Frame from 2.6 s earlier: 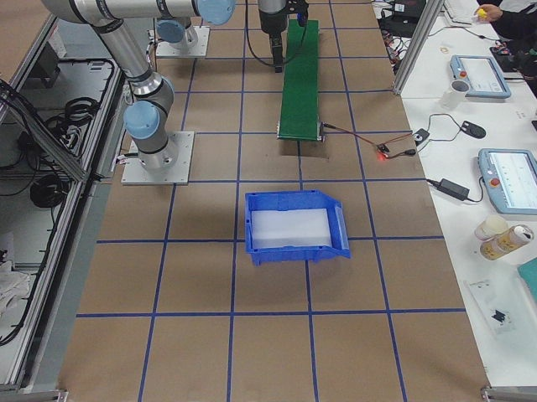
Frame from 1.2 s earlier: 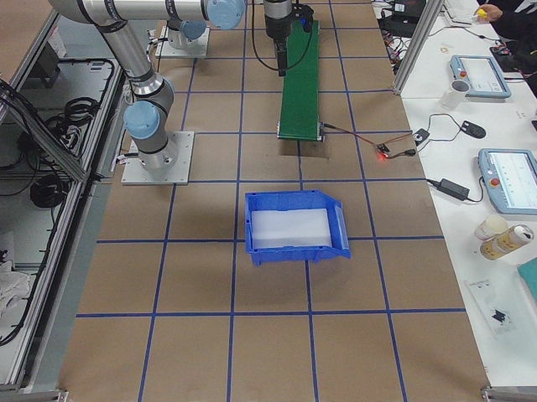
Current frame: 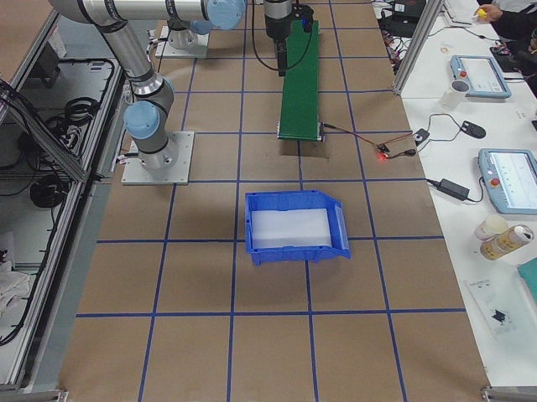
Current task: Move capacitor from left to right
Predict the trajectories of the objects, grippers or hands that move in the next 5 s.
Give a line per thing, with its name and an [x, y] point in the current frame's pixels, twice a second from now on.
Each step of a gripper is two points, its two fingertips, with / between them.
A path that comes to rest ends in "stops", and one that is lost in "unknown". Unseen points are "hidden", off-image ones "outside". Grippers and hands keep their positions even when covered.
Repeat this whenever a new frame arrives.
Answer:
robot's left gripper: outside outside outside outside outside outside outside [304, 13]/[304, 16] [307, 22]/[307, 26] [306, 27]/[306, 30] [307, 27]/[308, 33]

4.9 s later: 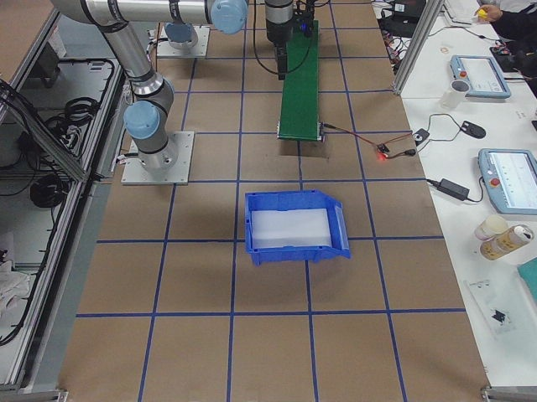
robot's left gripper: [306, 28]/[307, 33] [302, 18]/[304, 26] outside/[290, 2] outside stops
robot's right gripper: [279, 63]/[282, 80] [283, 66]/[286, 83] [300, 85]/[303, 104] [303, 92]/[308, 112] [302, 102]/[307, 122] stops

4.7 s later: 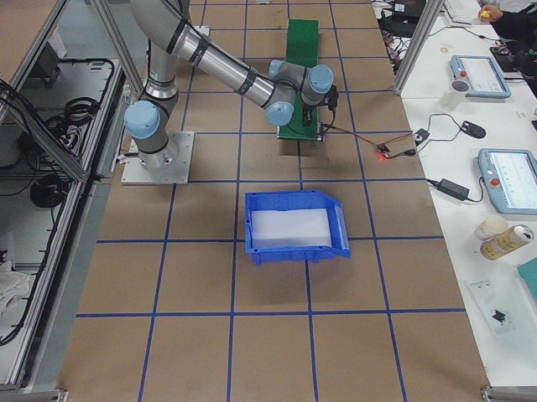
small dark cylindrical capacitor: hidden hidden hidden hidden hidden [307, 125] [310, 125] [314, 125] [316, 147] [317, 181] [317, 216]
robot's right gripper: [303, 102]/[304, 123] [303, 102]/[304, 123] [303, 102]/[304, 123] [303, 102]/[304, 123] [303, 103]/[304, 124] [302, 107]/[303, 126] [302, 115]/[302, 123] [309, 117]/[310, 125] [316, 134]/[319, 142] [316, 190]/[322, 198] [307, 225]/[313, 232]

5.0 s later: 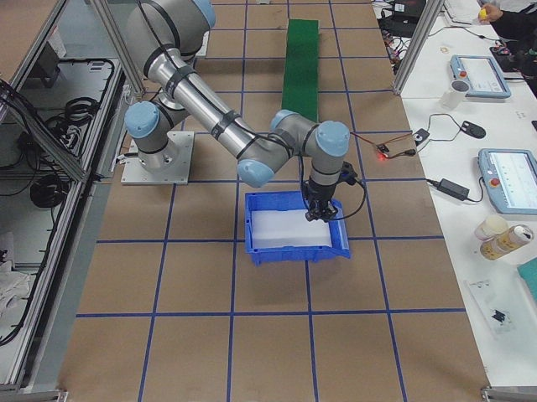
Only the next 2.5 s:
small dark cylindrical capacitor: [317, 218] [313, 226] [310, 234] stops
robot's right gripper: [306, 225]/[312, 233] [303, 220]/[313, 232] [298, 170]/[316, 188] [295, 99]/[308, 117] [287, 52]/[295, 67] [285, 48]/[291, 64]

